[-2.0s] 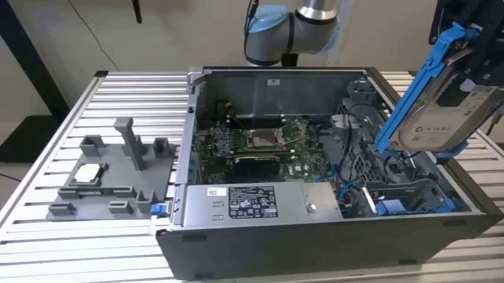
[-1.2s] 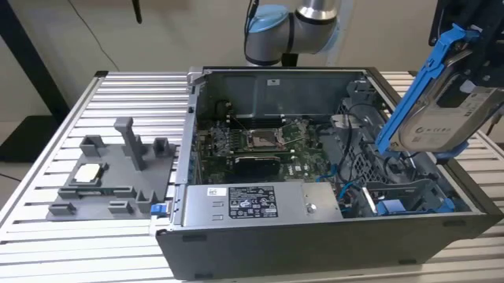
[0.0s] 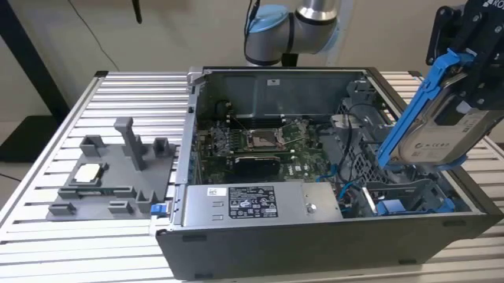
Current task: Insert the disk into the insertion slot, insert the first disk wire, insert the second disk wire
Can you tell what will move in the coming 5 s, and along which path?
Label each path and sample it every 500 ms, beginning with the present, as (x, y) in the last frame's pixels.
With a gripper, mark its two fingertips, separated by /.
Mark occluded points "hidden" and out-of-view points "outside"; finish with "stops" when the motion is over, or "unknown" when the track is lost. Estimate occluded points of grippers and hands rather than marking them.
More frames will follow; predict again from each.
hard disk in blue caddy: (447, 117) (444, 122) (441, 127) (438, 132) (435, 136) (432, 141) (430, 145) (427, 150) (425, 154) (424, 157) (423, 159)
gripper: (432, 108)/(445, 121) (430, 115)/(442, 128) (428, 122)/(440, 135) (425, 126)/(437, 140) (425, 127)/(436, 140) (423, 132)/(434, 145) (423, 137)/(434, 150) (419, 142)/(430, 155) (417, 145)/(427, 159) stops

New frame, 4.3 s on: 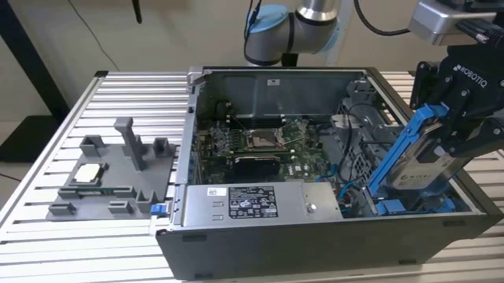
hard disk in blue caddy: (424, 156) (424, 158) (422, 162) (420, 165) (417, 169) (409, 183) (397, 204) stops
gripper: (416, 147)/(427, 160) (417, 148)/(428, 161) (416, 151)/(426, 164) (413, 155)/(423, 169) (410, 160)/(419, 173) (408, 162)/(417, 176) (407, 159)/(419, 176) (408, 154)/(420, 171) (407, 149)/(419, 166) (406, 145)/(417, 162) (404, 140)/(414, 157)

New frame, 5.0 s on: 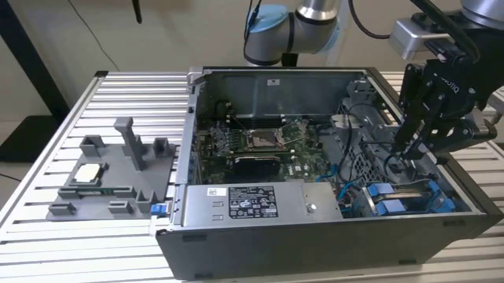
gripper: (404, 140)/(414, 157) (400, 138)/(411, 154) (397, 139)/(408, 155) (395, 140)/(405, 156) (396, 140)/(403, 151) (399, 143)/(402, 148) (399, 144)/(401, 149) (399, 146)/(402, 150) (399, 147)/(402, 152) stops

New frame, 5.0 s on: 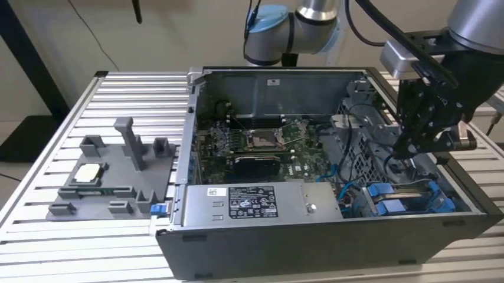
black disk wire: (382, 144) (385, 144) (387, 146) (390, 147) (392, 147) (394, 148) (396, 148) stops
gripper: (401, 150)/(404, 155) (405, 152)/(408, 157) (409, 155)/(412, 160) (412, 159)/(415, 164) (415, 162)/(418, 167) (418, 164)/(421, 169) (420, 166)/(424, 171) (421, 168)/(424, 173) (420, 171)/(423, 176) stops

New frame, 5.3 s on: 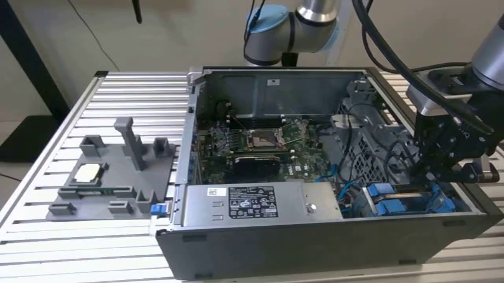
gripper: (419, 176)/(422, 181) (418, 176)/(421, 182) (418, 177)/(421, 182) (418, 178)/(421, 183) (417, 180)/(420, 185) (416, 177)/(422, 186) (421, 170)/(428, 179) (427, 161)/(434, 170) (429, 155)/(436, 164) (430, 152)/(437, 161) (435, 148)/(442, 157)

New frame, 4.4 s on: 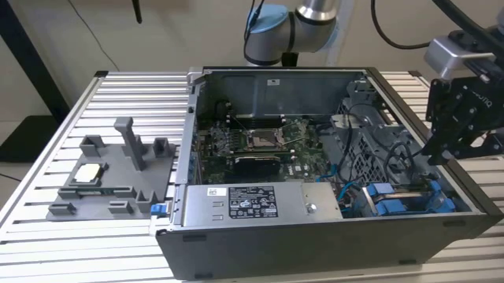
gripper: (430, 153)/(436, 162) (434, 149)/(441, 157) (439, 147)/(446, 155) (441, 148)/(448, 156) (439, 150)/(446, 158) (437, 151)/(444, 160) (438, 155)/(441, 158) (439, 155)/(441, 158) (439, 155)/(441, 158) (440, 153)/(442, 156) (440, 150)/(443, 153)

